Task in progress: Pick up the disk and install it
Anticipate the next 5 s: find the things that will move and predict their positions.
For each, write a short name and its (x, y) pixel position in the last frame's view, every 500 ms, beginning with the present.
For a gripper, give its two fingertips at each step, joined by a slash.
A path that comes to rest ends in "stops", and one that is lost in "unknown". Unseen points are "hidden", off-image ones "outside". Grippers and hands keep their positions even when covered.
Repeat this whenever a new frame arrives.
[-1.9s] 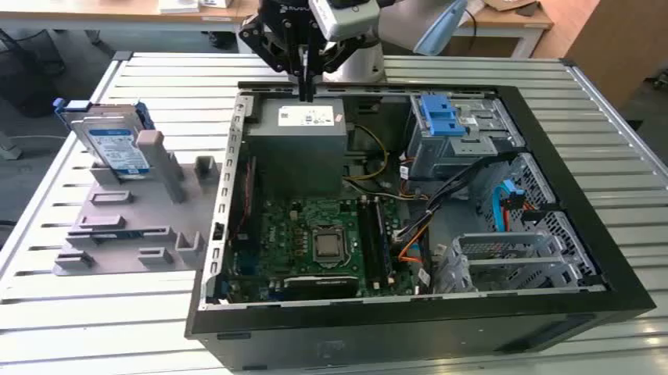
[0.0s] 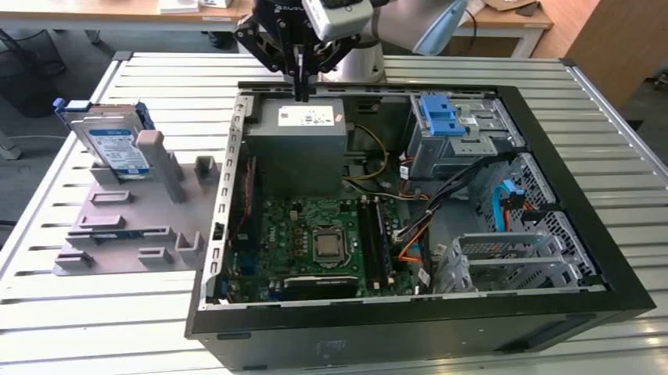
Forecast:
gripper: (306, 100)/(302, 100) (304, 100)/(299, 100) (301, 100)/(297, 100) (298, 100)/(294, 100) (296, 100)/(292, 100) (293, 100)/(289, 100) (291, 100)/(287, 100) (289, 99)/(285, 99) (286, 99)/(282, 99) (283, 99)/(279, 99) (280, 99)/(276, 99)

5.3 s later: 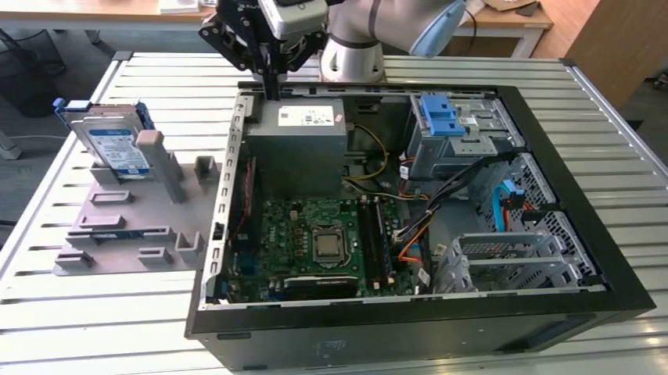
gripper: (279, 99)/(275, 99) (275, 98)/(271, 98) (272, 97)/(268, 97) (269, 97)/(264, 97) (266, 97)/(262, 97) (264, 97)/(260, 97) (264, 97)/(260, 97) (262, 97)/(261, 97) (257, 96)/(257, 96) (254, 96)/(253, 96) (248, 95)/(248, 95)

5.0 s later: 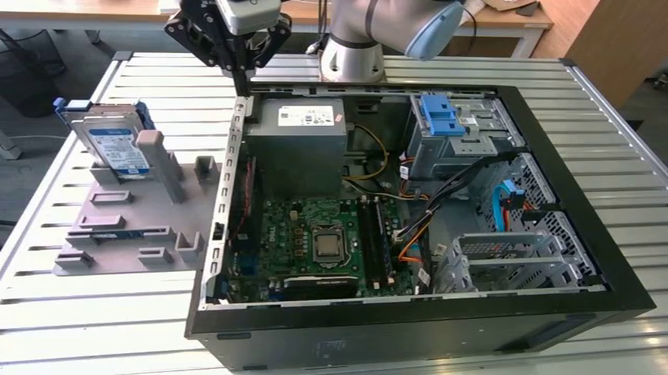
gripper: (248, 95)/(248, 95) (247, 95)/(246, 95) (246, 95)/(246, 95) (243, 95)/(242, 95) (239, 95)/(239, 95) (236, 95)/(236, 94) (233, 94)/(233, 94) (232, 94)/(231, 94) stops

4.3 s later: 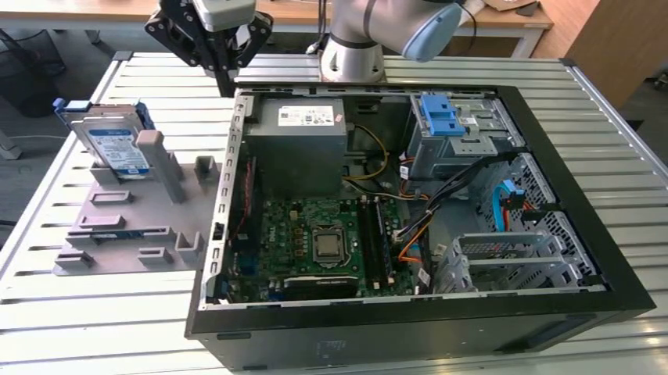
gripper: (231, 96)/(231, 96) (229, 95)/(229, 95) (225, 95)/(225, 95) (218, 95)/(218, 95) (208, 94)/(208, 94) (201, 93)/(200, 93) (196, 92)/(196, 92) (190, 91)/(190, 91) (187, 91)/(186, 91) (182, 90)/(181, 90) (178, 90)/(177, 90)

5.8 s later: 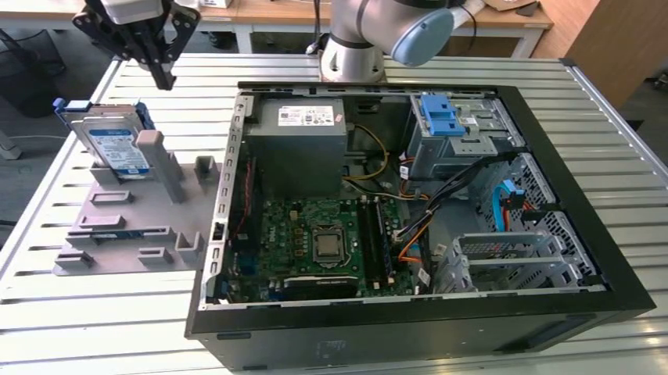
gripper: (170, 89)/(169, 89) (166, 89)/(166, 89) (164, 88)/(164, 88) (164, 88)/(163, 88) (157, 87)/(157, 87) (149, 86)/(148, 86) (145, 85)/(144, 85) (141, 86)/(141, 86) (138, 87)/(138, 87) (125, 87)/(125, 87) (118, 88)/(117, 88)

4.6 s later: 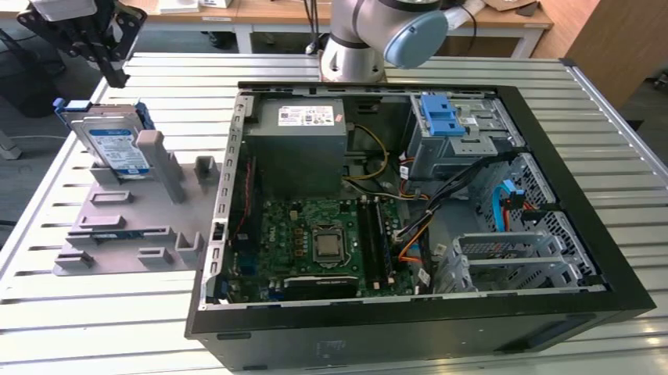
gripper: (123, 88)/(123, 88) (117, 88)/(116, 88) (113, 88)/(112, 88) (106, 88)/(106, 88) (101, 88)/(101, 88) (95, 88)/(95, 88) (78, 89)/(78, 89) (74, 89)/(74, 89) (69, 90)/(68, 90) stops

